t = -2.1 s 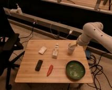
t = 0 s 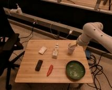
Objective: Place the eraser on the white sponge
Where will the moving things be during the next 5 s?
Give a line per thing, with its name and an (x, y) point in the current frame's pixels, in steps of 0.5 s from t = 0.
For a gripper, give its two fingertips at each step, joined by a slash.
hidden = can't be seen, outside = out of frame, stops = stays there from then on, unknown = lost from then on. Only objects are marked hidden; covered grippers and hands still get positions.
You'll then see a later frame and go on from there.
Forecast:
robot's right gripper: (72, 48)/(84, 50) (73, 49)/(81, 51) (74, 50)/(81, 51) (72, 49)/(80, 51) (67, 52)/(78, 53) (55, 57)/(66, 57) (51, 57)/(58, 57) (53, 56)/(60, 56) (50, 57)/(57, 57) (44, 56)/(56, 55) (40, 61)/(51, 57)

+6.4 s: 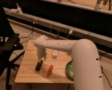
black eraser: (39, 65) (39, 65) (39, 65) (39, 65) (39, 63) (40, 61) (40, 59) (40, 57) (41, 55) (41, 53) (41, 51)
robot's right gripper: (40, 63)/(47, 60) (37, 65)/(48, 61) (35, 64)/(45, 61) (35, 64)/(42, 62) (37, 64)/(41, 63) (37, 63)/(41, 62) (36, 63)/(42, 61) (36, 61)/(39, 60) (37, 58)/(38, 58) (39, 47)/(39, 47) (37, 42)/(42, 41)

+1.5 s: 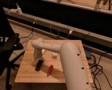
black eraser: (39, 65) (39, 63) (40, 61) (40, 59) (40, 57) (41, 55) (41, 53) (41, 51) (42, 49) (42, 47) (42, 45)
robot's right gripper: (35, 64)/(42, 62) (37, 64)/(41, 63) (37, 63)/(41, 62) (36, 63)/(42, 61) (36, 61)/(39, 60) (37, 58)/(38, 58) (39, 47)/(39, 47) (37, 42)/(42, 41) (40, 43)/(45, 43) (42, 41)/(47, 41) (45, 41)/(48, 41)

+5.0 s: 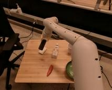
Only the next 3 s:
black eraser: (42, 45) (42, 45) (42, 46) (42, 46) (42, 47) (42, 47) (42, 48)
robot's right gripper: (45, 41)/(48, 41) (45, 42)/(46, 42) (45, 42)/(46, 43) (43, 42)/(47, 44) (43, 44)/(46, 45) (44, 44)/(45, 45) (47, 45)/(48, 46)

